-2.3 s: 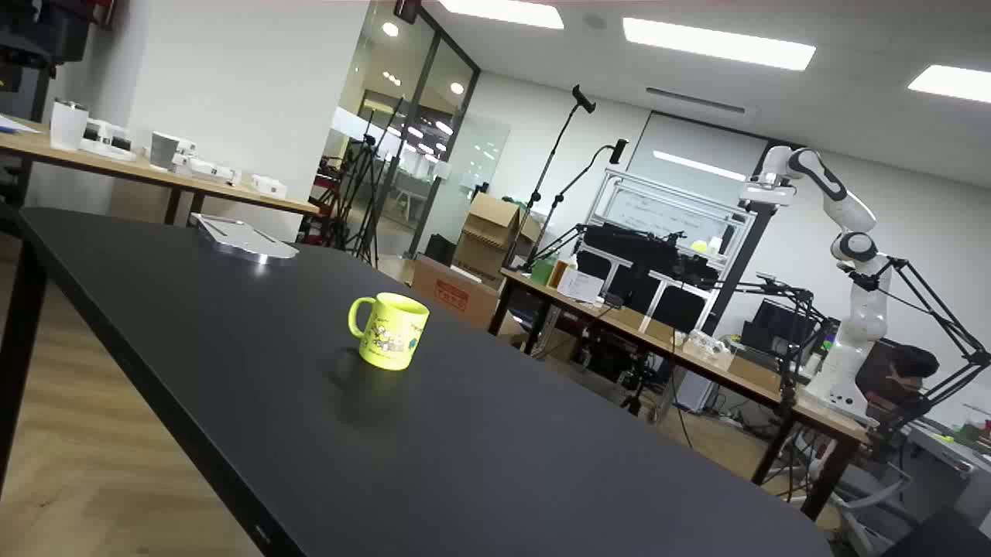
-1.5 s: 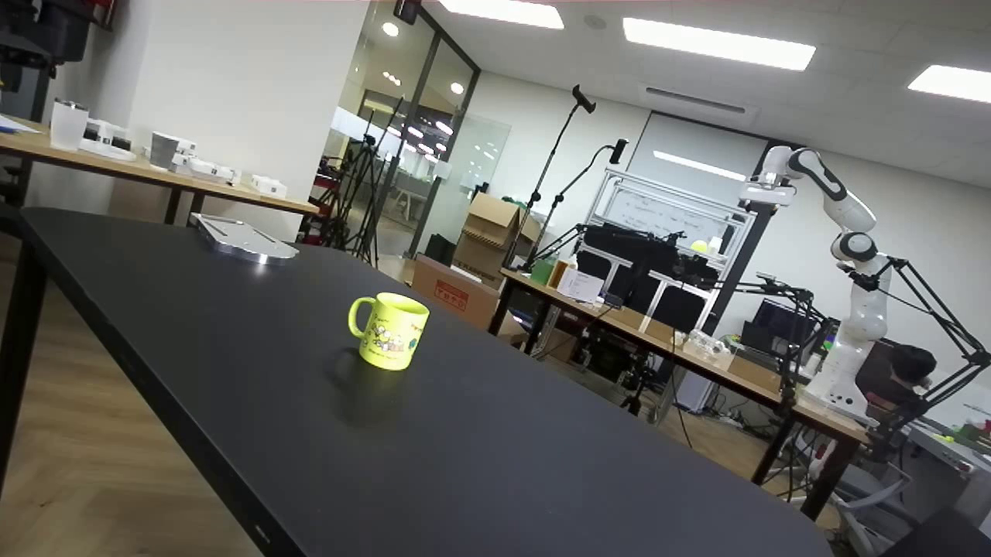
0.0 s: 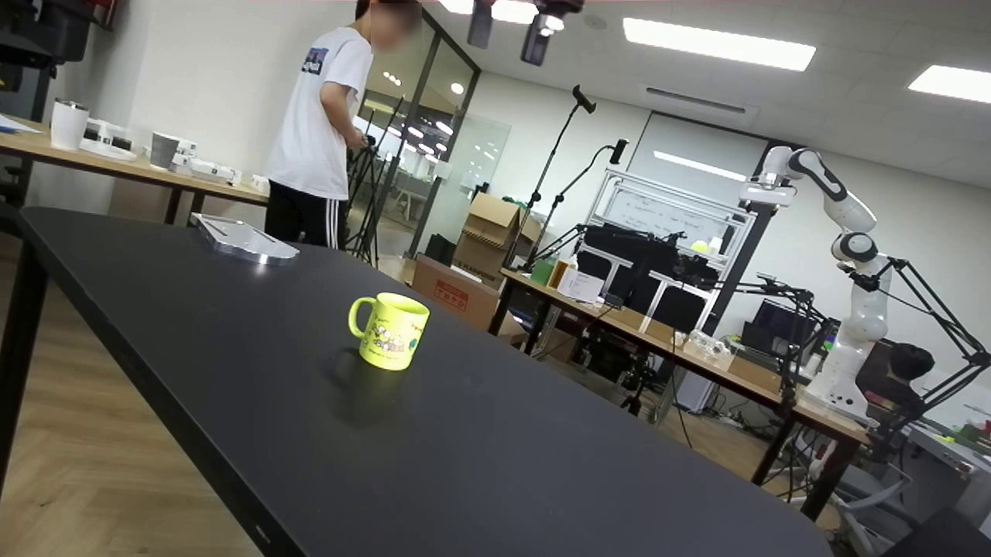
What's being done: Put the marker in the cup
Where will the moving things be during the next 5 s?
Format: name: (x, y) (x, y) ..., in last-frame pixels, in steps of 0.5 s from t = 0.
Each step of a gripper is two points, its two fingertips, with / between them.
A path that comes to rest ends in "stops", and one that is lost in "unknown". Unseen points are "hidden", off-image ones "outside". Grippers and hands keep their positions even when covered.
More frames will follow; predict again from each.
black robot gripper: (477, 45)/(531, 62) (540, 154)/(595, 182) (603, 263)/(659, 303) (628, 353)/(683, 403) (619, 482)/(682, 510) (618, 547)/(686, 555) (623, 554)/(694, 555) (619, 555)/(690, 555) (610, 554)/(680, 555) (603, 547)/(671, 555) (588, 546)/(649, 555)

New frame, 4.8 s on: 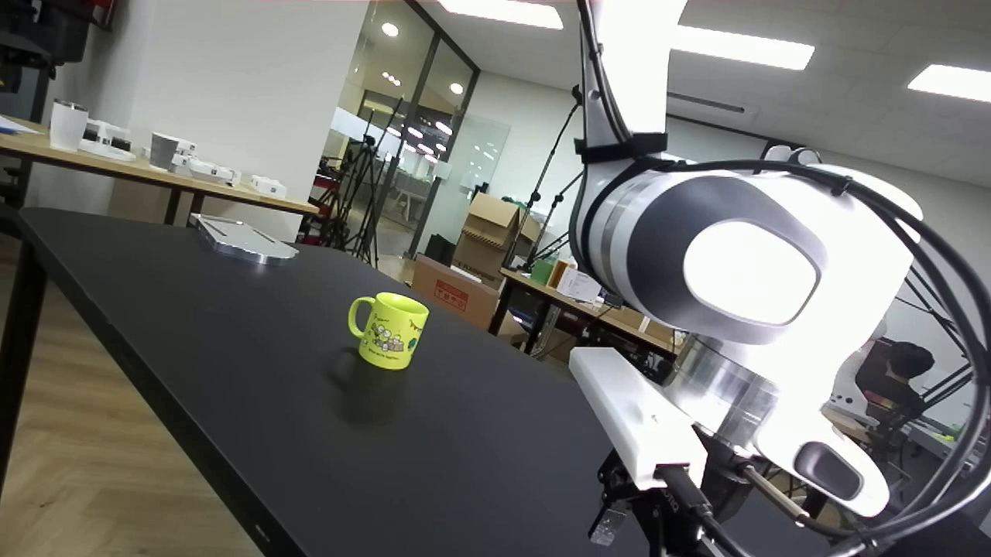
white marker with red cap: hidden hidden hidden hidden hidden (425, 301) (405, 248) (403, 241) (449, 238) (424, 234) (414, 269)
black robot gripper: (599, 543)/(666, 555) (571, 551)/(625, 555) (564, 555)/(589, 555) (523, 484)/(534, 486) (455, 362)/(465, 368) (398, 255)/(405, 264) (382, 205)/(388, 213) (379, 198)/(386, 206) (429, 200)/(435, 206) (413, 198)/(416, 204) (407, 211)/(408, 216)

